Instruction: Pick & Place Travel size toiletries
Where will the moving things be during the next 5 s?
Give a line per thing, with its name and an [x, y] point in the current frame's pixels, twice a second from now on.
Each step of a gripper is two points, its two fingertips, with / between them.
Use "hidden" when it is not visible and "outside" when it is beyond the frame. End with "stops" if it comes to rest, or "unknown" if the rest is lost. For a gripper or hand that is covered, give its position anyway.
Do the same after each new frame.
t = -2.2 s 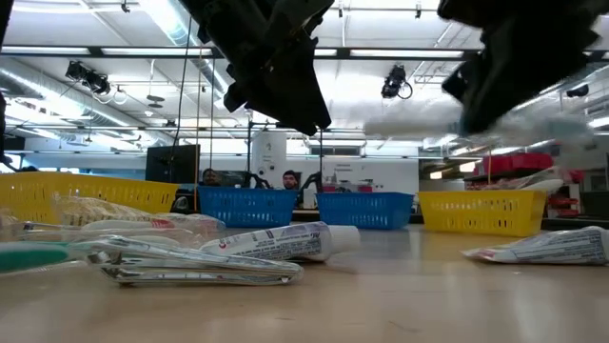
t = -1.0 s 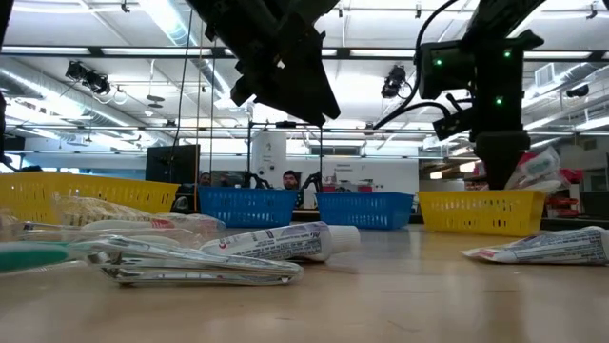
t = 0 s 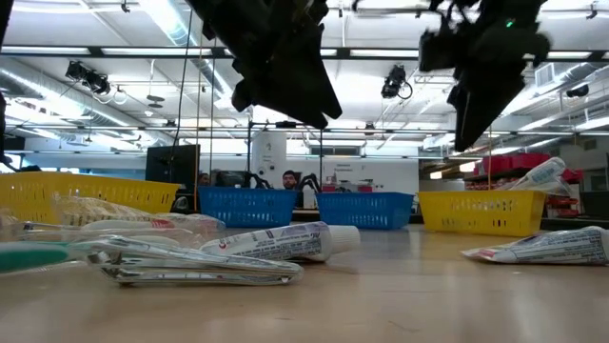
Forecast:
robot's left gripper: [326, 125]/[339, 115] [305, 143]/[316, 131] [302, 140]/[312, 128] [263, 141]/[268, 132] [252, 107]/[258, 95] [267, 137]/[271, 117] [284, 149]/[293, 128] [307, 186]/[322, 172] [310, 189]/[327, 176] [313, 186]/[331, 173] [319, 183]/[336, 167]
robot's right gripper: [465, 147]/[460, 151] [512, 117]/[473, 143] [509, 150]/[478, 166] [489, 149]/[456, 166] [467, 148]/[442, 163] [467, 151]/[445, 164] [479, 148]/[452, 165] [479, 150]/[454, 166] [482, 154]/[455, 170] stops

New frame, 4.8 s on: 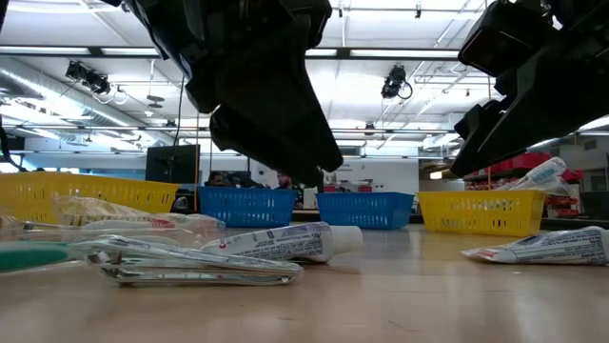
white and purple toothpaste tube: [282, 244] [282, 244] [275, 242] [257, 241] [247, 240] [252, 196] [258, 178] [261, 177] [249, 200] hidden hidden
robot's left gripper: [319, 182]/[338, 166] [319, 181]/[336, 160] [289, 230]/[302, 217] [278, 239]/[286, 241] [266, 259]/[274, 262] [288, 208]/[296, 206] [256, 156]/[262, 160] [266, 181]/[271, 184] [242, 205]/[249, 210] [256, 166]/[264, 169] [264, 114]/[269, 106]
robot's right gripper: [483, 156]/[456, 172] [482, 156]/[457, 171] [479, 153]/[455, 167] [476, 143]/[450, 161] [474, 144]/[452, 160] [475, 144]/[451, 161] [475, 143]/[450, 161] [475, 144]/[451, 161] [482, 149]/[452, 168] [513, 182]/[478, 198] [505, 180]/[473, 195]

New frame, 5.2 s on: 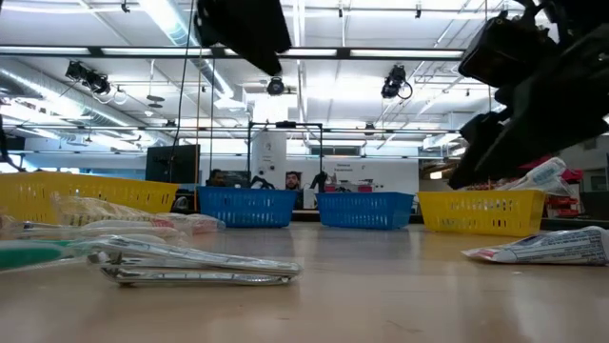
wrapped metal nail clipper: [193, 264] [193, 263] [193, 262] [201, 255] [321, 212] [377, 183] [391, 177] [396, 176] [407, 165] [379, 139] hidden
robot's left gripper: [280, 74]/[289, 55] [228, 134]/[219, 112] [155, 268]/[121, 283] [159, 273]/[147, 281] [289, 227]/[294, 231] [363, 192]/[370, 193] [376, 183]/[383, 184] [375, 182]/[386, 184] [325, 161]/[336, 160] [264, 58]/[268, 53] [266, 103]/[269, 96]
robot's right gripper: [480, 176]/[454, 186] [458, 169]/[441, 177] [455, 163]/[437, 173] [449, 149]/[431, 161] [435, 106]/[411, 131] [413, 155]/[397, 168] [400, 167]/[398, 169] [405, 176]/[404, 177] [403, 143]/[404, 143] [375, 151]/[376, 151] [367, 188]/[369, 188]

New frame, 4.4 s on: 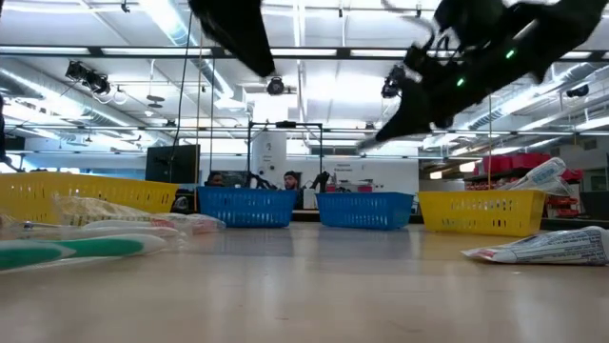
wrapped red and white toothbrush: [147, 224] [147, 224] [147, 224] [147, 224] [147, 224] [147, 224] [147, 224] [147, 224] [147, 224] [158, 214] [218, 170]
robot's left gripper: [269, 80]/[274, 76] [257, 93]/[261, 87] [265, 125]/[269, 115] [258, 119]/[265, 108] [253, 100]/[259, 86] [270, 116]/[273, 110] [210, 193]/[218, 193] [182, 209]/[194, 211] [166, 232]/[177, 233] [179, 230]/[182, 231] [252, 174]/[254, 174]
robot's right gripper: [377, 134]/[378, 135] [373, 191]/[375, 191] [359, 183]/[368, 183] [339, 147]/[345, 151] [347, 127]/[343, 136] [358, 121]/[350, 136] [364, 127]/[355, 140] [368, 133]/[357, 147] [367, 134]/[357, 146] [369, 134]/[358, 146] [368, 132]/[354, 140]

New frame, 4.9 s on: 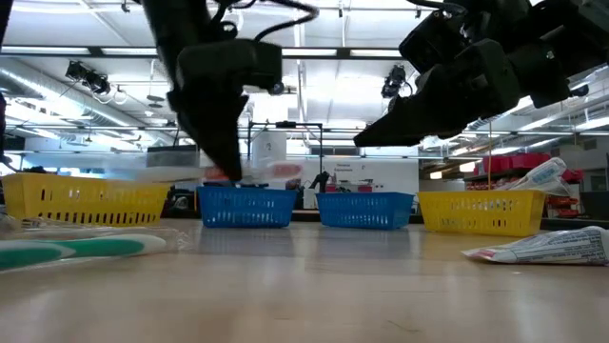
wrapped red and white toothbrush: [212, 172] [241, 160] [269, 147] [294, 139] [338, 147] [424, 144] [473, 156] [502, 178] [514, 186] stops
robot's left gripper: [237, 181]/[239, 181] [306, 144]/[308, 142] [321, 135]/[324, 133] [321, 135]/[324, 132] [322, 132]/[330, 127] [322, 132]/[331, 127] [321, 131]/[331, 127] [323, 131]/[332, 126] [323, 131]/[332, 126] [323, 131]/[333, 125] [330, 124]/[340, 118]
robot's right gripper: [369, 134]/[356, 143] [360, 111]/[345, 125] [354, 109]/[345, 118] [352, 112]/[348, 117] [375, 130]/[371, 132] [451, 87]/[450, 90] [497, 115]/[498, 117] [493, 146]/[494, 147] [477, 145]/[480, 143] [413, 54]/[402, 74] [414, 132]/[404, 143]

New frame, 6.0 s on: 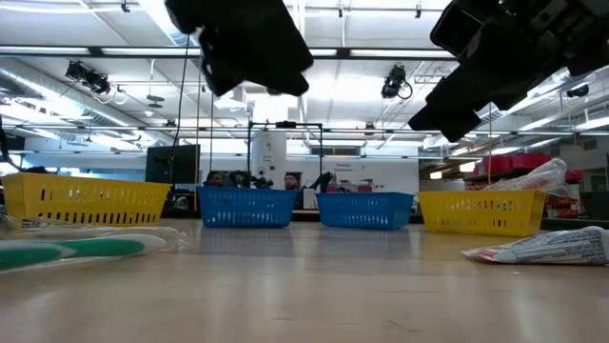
white toothpaste tube with red logo: [552, 248] [552, 248] [552, 248] [552, 248] [552, 248] [552, 248] [552, 248] [552, 248] [470, 187] [400, 171] [381, 231]
robot's left gripper: [306, 91]/[310, 68] [292, 76]/[301, 49] [209, 84]/[214, 47] [74, 166]/[71, 155] [111, 185]/[99, 186] [131, 189]/[126, 180] [158, 178]/[156, 159] [180, 175]/[181, 161] [241, 149]/[247, 133] [313, 125]/[340, 95] [321, 124]/[343, 99]
robot's right gripper: [429, 103]/[413, 124] [475, 84]/[441, 113] [488, 77]/[447, 111] [474, 83]/[438, 113] [476, 84]/[437, 113] [483, 92]/[439, 122] [509, 115]/[461, 141] outside/[537, 236] [556, 256]/[528, 252] [393, 130]/[387, 127] [403, 180]/[397, 174]

